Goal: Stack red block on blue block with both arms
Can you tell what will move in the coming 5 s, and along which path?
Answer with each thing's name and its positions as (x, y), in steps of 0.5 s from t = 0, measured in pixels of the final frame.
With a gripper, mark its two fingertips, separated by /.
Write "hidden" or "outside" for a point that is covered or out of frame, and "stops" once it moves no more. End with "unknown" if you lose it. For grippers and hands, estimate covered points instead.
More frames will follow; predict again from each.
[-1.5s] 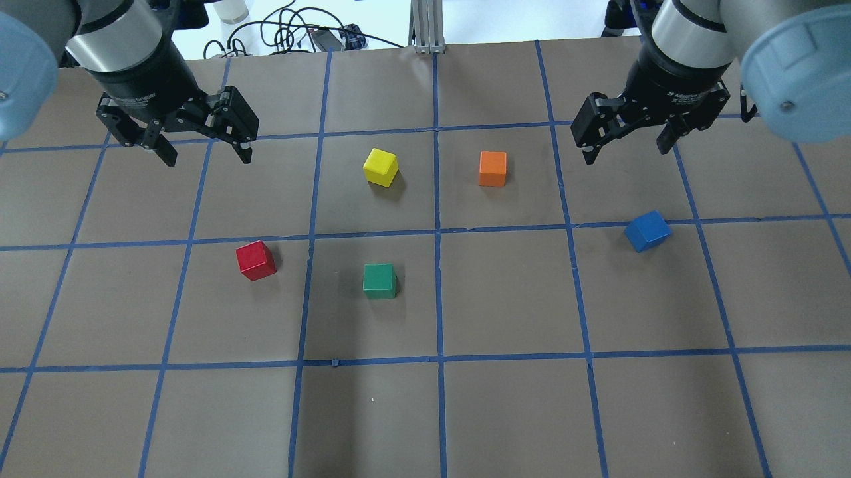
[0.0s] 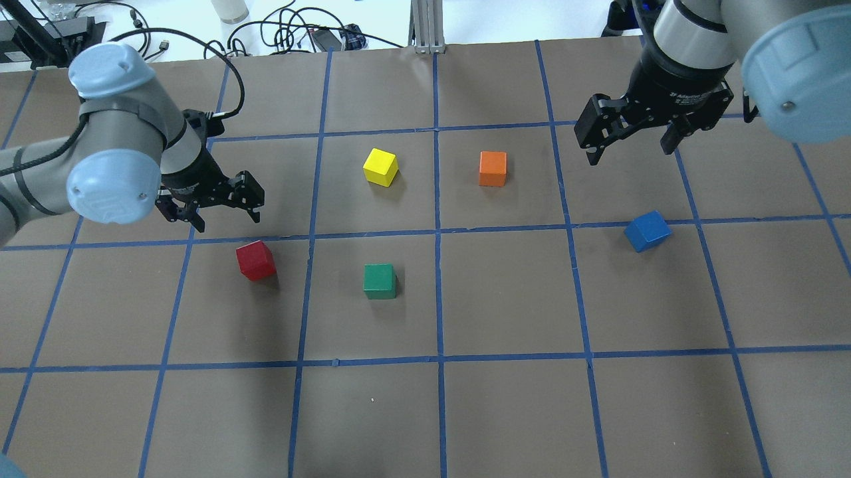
red block: (255, 260) (257, 260) (261, 256) (303, 210) (402, 209) (428, 223) stops
robot's left gripper: (211, 238)/(260, 229) (228, 260)/(273, 251) (245, 255)/(271, 250) (291, 207)/(319, 206) (393, 207)/(422, 207) (416, 220)/(443, 220) (406, 201)/(451, 204) (316, 161)/(369, 164) (195, 169)/(260, 172) (184, 151)/(252, 150) (173, 140)/(242, 141)
robot's right gripper: (593, 159)/(661, 150) (594, 159)/(662, 149) (593, 159)/(661, 150) (594, 157)/(662, 147) (595, 156)/(663, 147) (593, 161)/(661, 152) (589, 162)/(655, 154) (559, 150)/(621, 145) (459, 174)/(513, 173) (417, 203)/(467, 201) (410, 220)/(457, 217)

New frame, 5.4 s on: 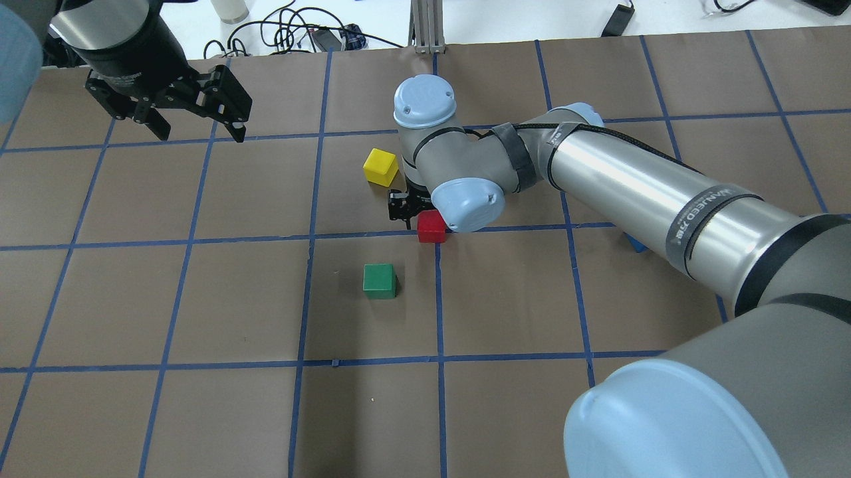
red block: (431, 224) (439, 216) (490, 194) (556, 186) (631, 194) (662, 204) (661, 216) (662, 222) (661, 218) stops
robot's right gripper: (413, 226)/(454, 223) (423, 220)/(451, 218) (490, 189)/(522, 186) (621, 177)/(653, 169) (652, 194)/(680, 182) (651, 209)/(676, 197) (649, 220)/(674, 209) (650, 227)/(675, 216) (649, 221)/(674, 210) (648, 220)/(674, 209) (646, 216)/(689, 199)

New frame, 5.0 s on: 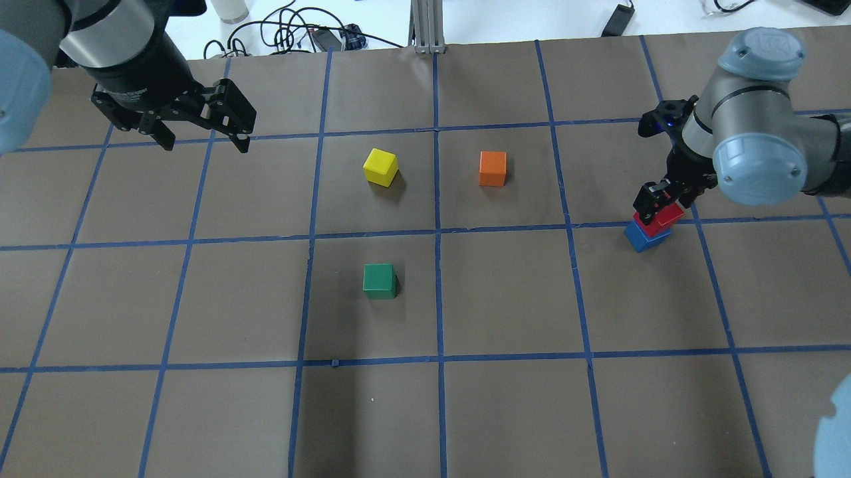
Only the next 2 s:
robot's right gripper: (645, 217)/(689, 199) (659, 201)/(712, 186) (603, 209)/(666, 197) (589, 192)/(658, 185) (594, 180)/(666, 173)

